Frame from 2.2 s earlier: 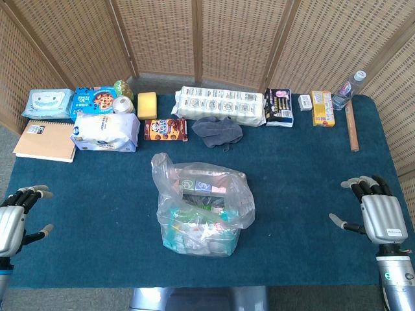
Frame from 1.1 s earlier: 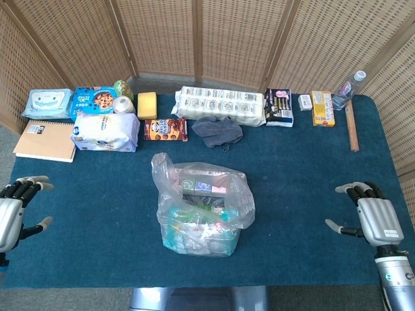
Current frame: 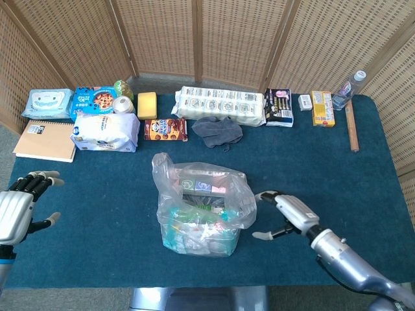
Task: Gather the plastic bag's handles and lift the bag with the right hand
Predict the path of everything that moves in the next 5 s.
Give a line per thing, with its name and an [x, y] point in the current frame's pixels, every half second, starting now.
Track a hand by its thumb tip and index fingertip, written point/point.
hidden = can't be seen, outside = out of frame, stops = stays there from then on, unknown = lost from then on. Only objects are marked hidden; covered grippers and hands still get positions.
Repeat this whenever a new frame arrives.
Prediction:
left robot hand: [59, 214]/[63, 183] [56, 213]/[60, 181] [55, 215]/[58, 183] [55, 217]/[58, 186] [55, 218]/[59, 187] [54, 217]/[58, 187] [61, 211]/[65, 181] [82, 190]/[89, 161] [96, 171]/[105, 141] [104, 168]/[117, 135] [121, 166]/[140, 132]
right robot hand: [253, 235]/[253, 199] [229, 231]/[226, 198] [230, 209]/[219, 183] [262, 176]/[230, 159] [253, 179]/[227, 161] [243, 169]/[217, 157] [252, 153]/[225, 149] [256, 152]/[231, 151] [256, 158]/[222, 157] [259, 160]/[216, 161] [260, 161]/[217, 160]

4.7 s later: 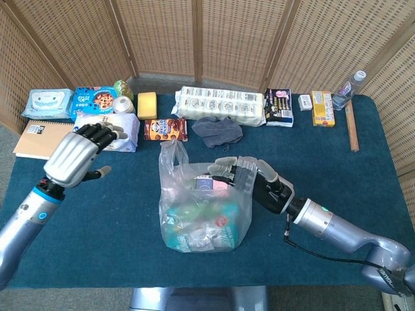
left robot hand: [110, 168]/[126, 136] [131, 164]/[151, 129] [155, 160]/[176, 130] [180, 155]/[192, 143] [172, 151]/[178, 148] [159, 164]/[174, 142] [166, 170]/[185, 132] [173, 161]/[189, 123] [192, 156]/[204, 132] [194, 150]/[202, 133] [177, 140]/[186, 109]
right robot hand: [259, 161]/[216, 161] [261, 161]/[217, 159] [264, 160]/[219, 158] [267, 158]/[222, 156] [271, 156]/[226, 154] [273, 155]/[228, 153] [275, 155]/[230, 152] [277, 154]/[231, 152] [280, 154]/[233, 151] [282, 153]/[235, 150] [284, 153]/[236, 150]

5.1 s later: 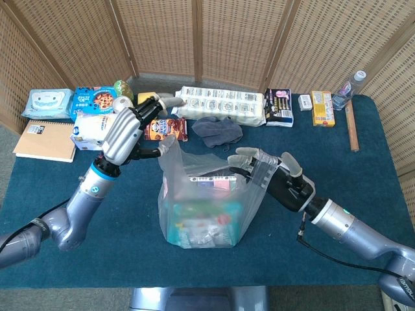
left robot hand: [174, 137]/[184, 102] [180, 139]/[192, 98] [185, 140]/[201, 101] [187, 141]/[204, 104] [191, 139]/[208, 101] [197, 145]/[215, 108] [200, 148]/[220, 113] [207, 150]/[229, 116] [215, 154]/[238, 119] [216, 153]/[240, 118] [211, 150]/[234, 115]
right robot hand: [284, 154]/[236, 150] [282, 151]/[231, 152] [283, 152]/[231, 154] [284, 153]/[233, 155] [282, 152]/[231, 154] [276, 152]/[227, 155] [267, 154]/[221, 157] [260, 155]/[216, 159] [254, 156]/[211, 161] [251, 154]/[210, 159] [256, 150]/[211, 152]

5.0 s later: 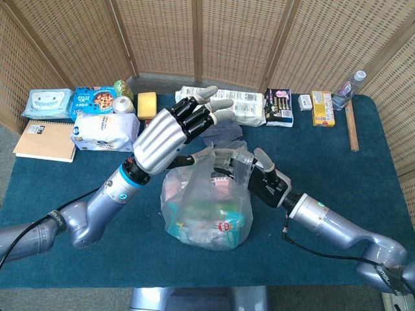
left robot hand: [211, 150]/[234, 115] [211, 147]/[233, 111] [211, 147]/[233, 111] [215, 150]/[238, 115] [219, 150]/[244, 113] [228, 150]/[254, 117] [229, 156]/[260, 125] [227, 152]/[257, 116] [224, 148]/[257, 107] [222, 153]/[257, 107] [219, 160]/[253, 109]
right robot hand: [256, 150]/[211, 152] [260, 152]/[214, 155] [261, 152]/[215, 156] [255, 152]/[210, 157] [250, 155]/[206, 161] [244, 157]/[200, 165] [244, 150]/[198, 162] [241, 151]/[195, 162] [238, 153]/[195, 163] stops

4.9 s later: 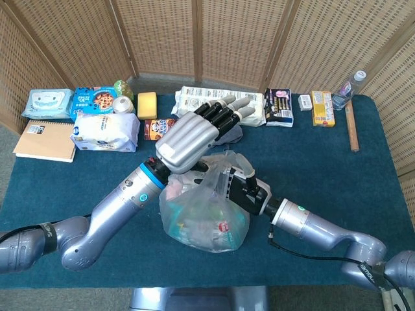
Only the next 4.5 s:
translucent plastic bag of groceries: [205, 202] [204, 201] [204, 201] [204, 202] [202, 202] [201, 202] [201, 199] [207, 193] [224, 181] [228, 173]
left robot hand: [220, 160]/[254, 110] [213, 157]/[246, 104] [207, 159]/[241, 109] [198, 161]/[235, 113] [193, 156]/[227, 104] [183, 145]/[209, 88] [154, 133]/[160, 67] [102, 152]/[81, 87] [79, 176]/[65, 121] [63, 199]/[57, 146]
right robot hand: [238, 155]/[195, 165] [237, 155]/[193, 164] [237, 155]/[193, 164] [233, 155]/[188, 164] [230, 157]/[183, 166] [232, 153]/[182, 161] [242, 140]/[187, 151] [252, 130]/[207, 141] [242, 143]/[238, 137] [251, 123]/[246, 120]

